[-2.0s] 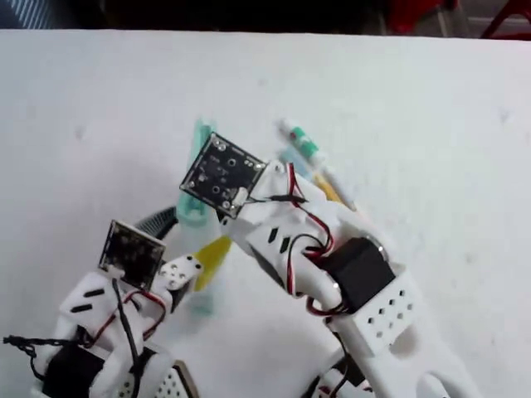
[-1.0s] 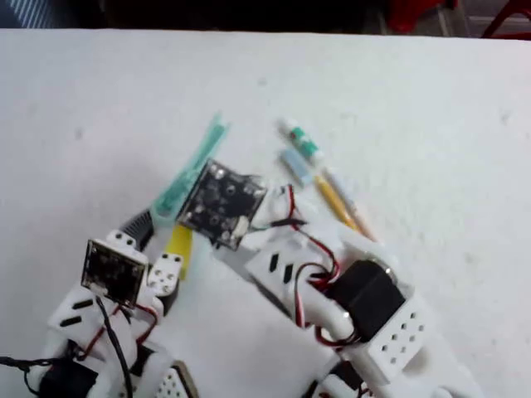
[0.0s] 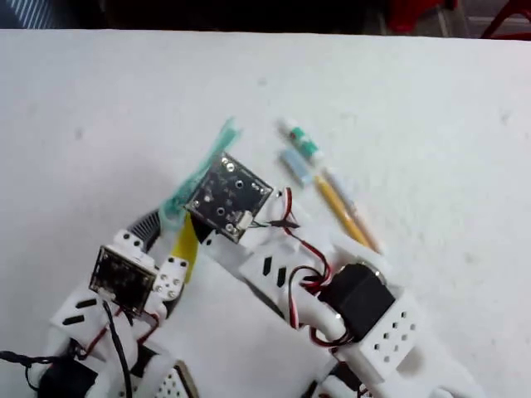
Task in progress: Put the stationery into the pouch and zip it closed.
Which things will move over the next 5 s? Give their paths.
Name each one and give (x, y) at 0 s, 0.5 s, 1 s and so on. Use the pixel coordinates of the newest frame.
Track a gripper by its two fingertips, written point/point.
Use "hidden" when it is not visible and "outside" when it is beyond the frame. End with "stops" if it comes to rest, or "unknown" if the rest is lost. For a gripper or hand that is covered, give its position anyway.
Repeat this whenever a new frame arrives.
teal mesh zipper pouch: (200, 211) (208, 239) (200, 233) (204, 231) (210, 229) (214, 225) (216, 216) (217, 211) (213, 209) (211, 205) (210, 201)
left gripper: (160, 209)/(188, 212) (159, 210)/(207, 229) (155, 210)/(181, 211) (169, 216)/(194, 221) (171, 216)/(193, 222) (173, 213)/(194, 219) (178, 196)/(200, 199) (182, 187)/(211, 193) (177, 199)/(209, 201) (174, 206)/(206, 204) (174, 206)/(205, 204)
right gripper: (191, 197)/(200, 187) (202, 192)/(212, 180) (203, 196)/(213, 183) (193, 168)/(202, 158) (239, 149)/(247, 141) (271, 135)/(279, 127) (249, 138)/(257, 130) (233, 144)/(242, 135) (236, 140)/(245, 132) (251, 132)/(261, 124) (274, 136)/(334, 98)

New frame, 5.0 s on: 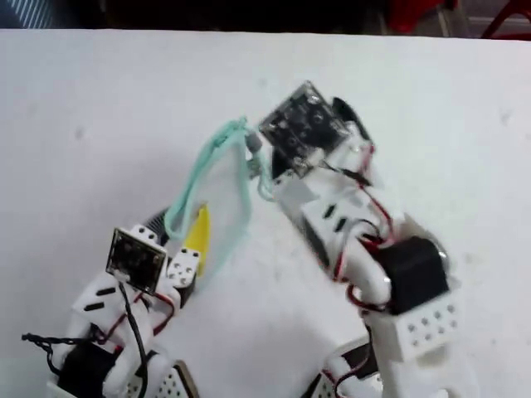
teal mesh zipper pouch: (210, 201) (199, 197) (203, 196) stops
white and lavender pen: hidden (352, 207) (352, 207) (352, 207) (352, 207) hidden hidden hidden hidden hidden (363, 129)
left gripper: (174, 206)/(205, 204) (163, 201)/(192, 198) (166, 199)/(209, 202) (169, 197)/(222, 206) stops
right gripper: (274, 136)/(334, 98) (332, 148)/(369, 133) (333, 162)/(365, 148) (334, 174)/(360, 162) (337, 178)/(358, 167) (339, 177)/(357, 168) (342, 174)/(357, 166) (345, 171)/(357, 165) (346, 156)/(359, 150) (348, 138)/(361, 131) (349, 120)/(364, 113)

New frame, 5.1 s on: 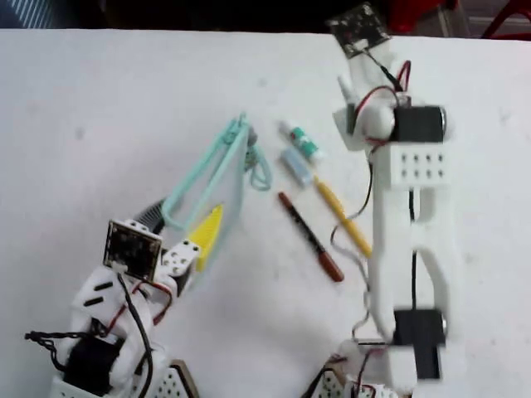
white and lavender pen: (363, 129) (360, 157) (356, 185) (327, 191) (299, 181) (218, 131) (239, 137) (244, 142) (240, 145) (220, 145) (196, 143)
right gripper: (349, 116)/(364, 109) (343, 150)/(365, 141) (336, 184)/(366, 173) (307, 192)/(339, 180) (278, 182)/(304, 165) (199, 133)/(227, 114) (217, 138)/(258, 121) (221, 145)/(263, 127) (218, 147)/(259, 130) (199, 145)/(234, 129) (177, 144)/(203, 128)

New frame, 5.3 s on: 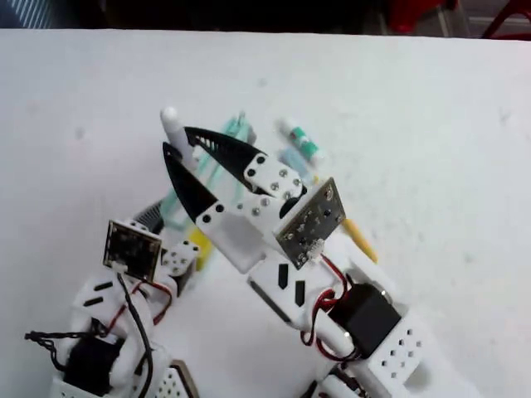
right gripper: (163, 143)/(185, 128) (164, 145)/(185, 130) (164, 147)/(184, 132) (166, 146)/(189, 124) (168, 144)/(194, 115) (195, 125)/(222, 99) (241, 95)/(271, 73) (288, 144)/(319, 128) (325, 186)/(356, 174) (325, 195)/(353, 184) (326, 204)/(349, 195)

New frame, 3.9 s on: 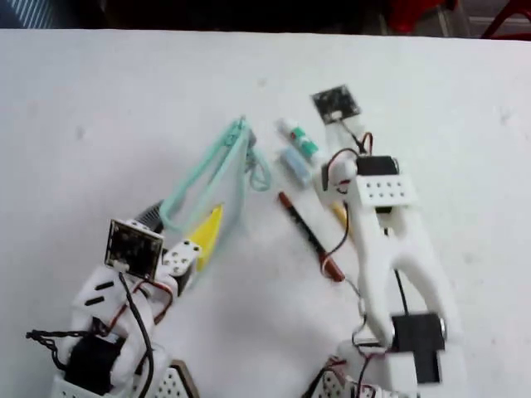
yellow pen: (345, 218) (344, 219) (342, 220) (341, 221) hidden hidden hidden (333, 200) (315, 199) (317, 185) (278, 156)
right gripper: (324, 184)/(357, 172) (325, 193)/(353, 182) (326, 202)/(350, 193) (327, 211)/(347, 203) (331, 202)/(348, 195) (335, 193)/(349, 188) (337, 186)/(350, 183) (324, 190)/(338, 187) (306, 191)/(322, 186) (307, 178)/(325, 170) (264, 150)/(285, 137)

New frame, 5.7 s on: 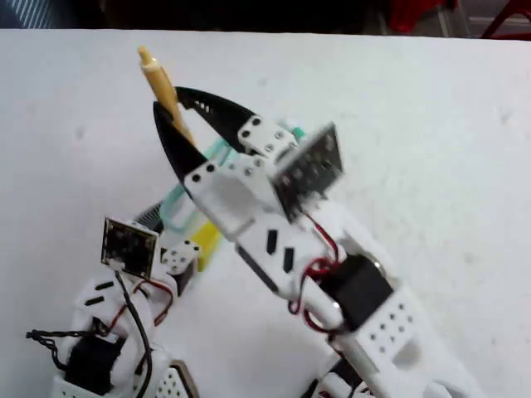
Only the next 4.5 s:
yellow pen: (169, 103) (189, 129) (196, 142) hidden hidden hidden hidden hidden hidden hidden
left gripper: (168, 199)/(222, 205) (171, 198)/(225, 206) (172, 198)/(226, 207) (170, 199)/(226, 207) (169, 199)/(226, 207) (169, 199)/(226, 207) (169, 199)/(226, 207) (169, 199)/(226, 207) (169, 199)/(226, 207) (153, 200)/(210, 198)
right gripper: (155, 102)/(176, 87) (178, 130)/(197, 119) (184, 142)/(203, 130) (187, 141)/(216, 118) (202, 128)/(238, 100) (242, 111)/(281, 85) (287, 110)/(329, 90) (319, 129)/(363, 116) (305, 194)/(339, 181) (294, 226)/(323, 211)

